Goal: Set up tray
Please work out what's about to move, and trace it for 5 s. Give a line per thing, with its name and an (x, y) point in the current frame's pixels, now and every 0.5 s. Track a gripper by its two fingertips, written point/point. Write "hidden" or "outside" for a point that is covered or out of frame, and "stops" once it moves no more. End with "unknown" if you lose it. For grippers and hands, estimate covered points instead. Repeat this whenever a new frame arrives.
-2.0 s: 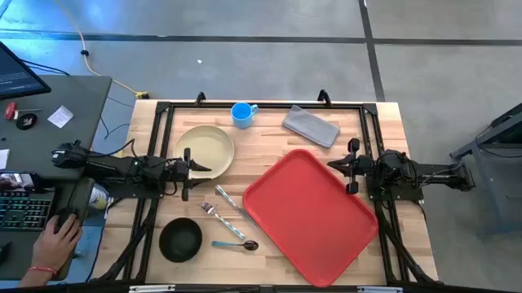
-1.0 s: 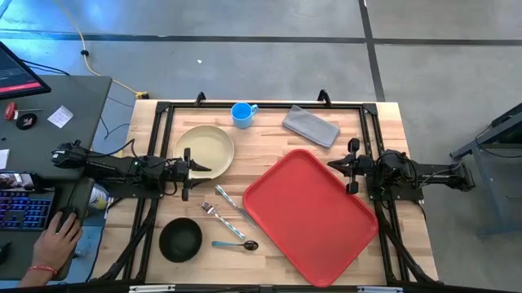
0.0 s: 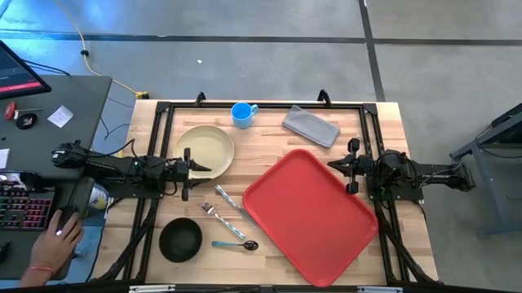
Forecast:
robot's left gripper: (212, 172)/(212, 180) (212, 172)/(212, 180) (212, 172)/(212, 180) (211, 168)/(211, 177) (191, 129)/(191, 133) (204, 125)/(204, 127) (203, 147)/(209, 151) (201, 169)/(206, 174) (200, 173)/(204, 179) (199, 174)/(202, 181) (201, 171)/(205, 177)
robot's right gripper: (327, 164)/(327, 164) (327, 164)/(327, 164) (327, 164)/(327, 164) (327, 164)/(327, 164) (327, 164)/(327, 164) (332, 158)/(332, 158) (377, 130)/(377, 130) (365, 115)/(365, 115) (364, 115)/(364, 115) (323, 133)/(323, 133) (305, 151)/(308, 146)

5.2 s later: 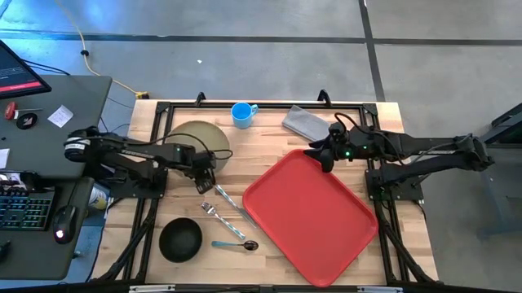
beige plate: (198, 149) (198, 150) (198, 151) (197, 149) (208, 143) (239, 145) (277, 152) (300, 171) (301, 190) (297, 190) (297, 191)
robot's left gripper: (204, 172)/(207, 179) (206, 171)/(210, 177) (211, 174)/(213, 178) (210, 175)/(211, 177) (219, 166)/(219, 166) (246, 160)/(246, 161) (280, 180)/(280, 181) (300, 199)/(300, 199) (303, 218)/(304, 219) (299, 221)/(301, 230) (287, 206)/(289, 216)
robot's right gripper: (304, 152)/(308, 146) (304, 153)/(308, 148) (305, 153)/(307, 149) (305, 155)/(307, 151) (305, 154)/(308, 151) (317, 165)/(320, 161) (339, 172)/(340, 169) (357, 179)/(358, 176) (359, 177)/(360, 173) (358, 178)/(361, 176) (352, 186)/(355, 185)

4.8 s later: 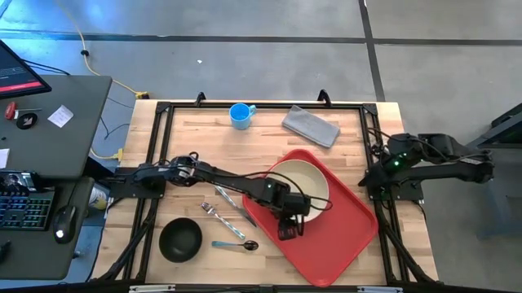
beige plate: (297, 191) (296, 191) (296, 204) stops
robot's left gripper: (289, 214)/(291, 225) (291, 190)/(293, 196) (292, 214)/(292, 215) (291, 215)/(292, 216) (291, 210)/(291, 212) (274, 208)/(275, 212) (245, 221)/(245, 221) (217, 227)/(229, 232) (199, 245)/(216, 248) (195, 250)/(209, 252) (196, 250)/(203, 252)
robot's right gripper: (358, 186)/(361, 185) (344, 190)/(348, 187) (340, 192)/(344, 188) (339, 190)/(343, 187) (339, 192)/(343, 188) (333, 192)/(337, 189) (324, 192)/(327, 189) (326, 210)/(327, 205) (330, 216)/(329, 210) stops

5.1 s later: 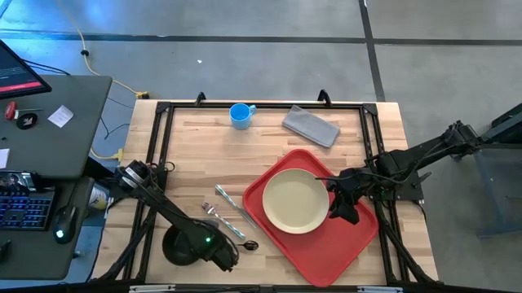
black bowl: (184, 243) (192, 239) (227, 209) (269, 182) (293, 188) (296, 199) (299, 201) (296, 195) stops
robot's left gripper: (199, 252)/(204, 253) (201, 252)/(203, 253) (245, 220)/(246, 220) (278, 199)/(278, 200) (293, 211)/(293, 212) (292, 216)/(291, 217) (289, 213)/(287, 218) (285, 209)/(284, 214) (288, 212)/(286, 218) (297, 215)/(296, 220) (302, 216)/(300, 222)
robot's right gripper: (330, 218)/(330, 212) (331, 217)/(331, 212) (333, 207)/(334, 203) (337, 187)/(339, 183) (341, 185)/(343, 181) (340, 182)/(343, 179) stops

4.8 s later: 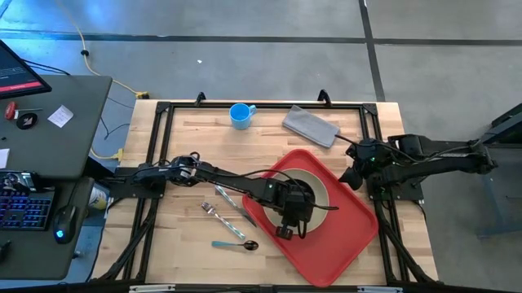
robot's left gripper: (301, 216)/(299, 222) (305, 211)/(304, 217) (310, 206)/(309, 212) (295, 175)/(295, 182) (279, 150)/(282, 154) (277, 159)/(280, 163) (280, 159)/(283, 162) (278, 161)/(281, 164) (276, 163)/(277, 164) (275, 157)/(282, 163) (274, 159)/(280, 164)

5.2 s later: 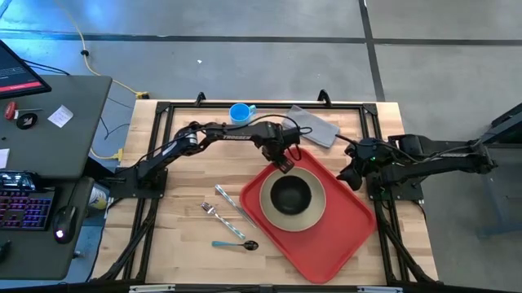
beige plate: (292, 199) (289, 198) (287, 198) (281, 197) (275, 197) stops
black bowl: (290, 195) (288, 195) (285, 195) (279, 194) (273, 194) stops
red tray: (308, 214) (305, 212) (302, 210) (297, 208) (292, 206) (289, 204) stops
table knife: (236, 206) (235, 207) (234, 207) (231, 209) (227, 212) (224, 215) (221, 218) stops
robot's left gripper: (273, 160)/(278, 164) (267, 162)/(271, 165) (261, 163)/(264, 165) (253, 165)/(255, 167) (246, 165)/(250, 167) (239, 165)/(244, 167) (242, 163)/(247, 165) (265, 144)/(267, 149) (277, 141)/(277, 141) (277, 138)/(277, 144) (275, 147)/(274, 151)
robot's right gripper: (337, 178)/(340, 174) (337, 177)/(340, 173) (337, 177)/(340, 173) (336, 167)/(340, 164) (334, 157)/(339, 154) (327, 154)/(331, 151) (329, 149)/(333, 145) (333, 159)/(336, 155) (331, 160)/(336, 159) (330, 160)/(335, 159) (325, 160)/(329, 159)

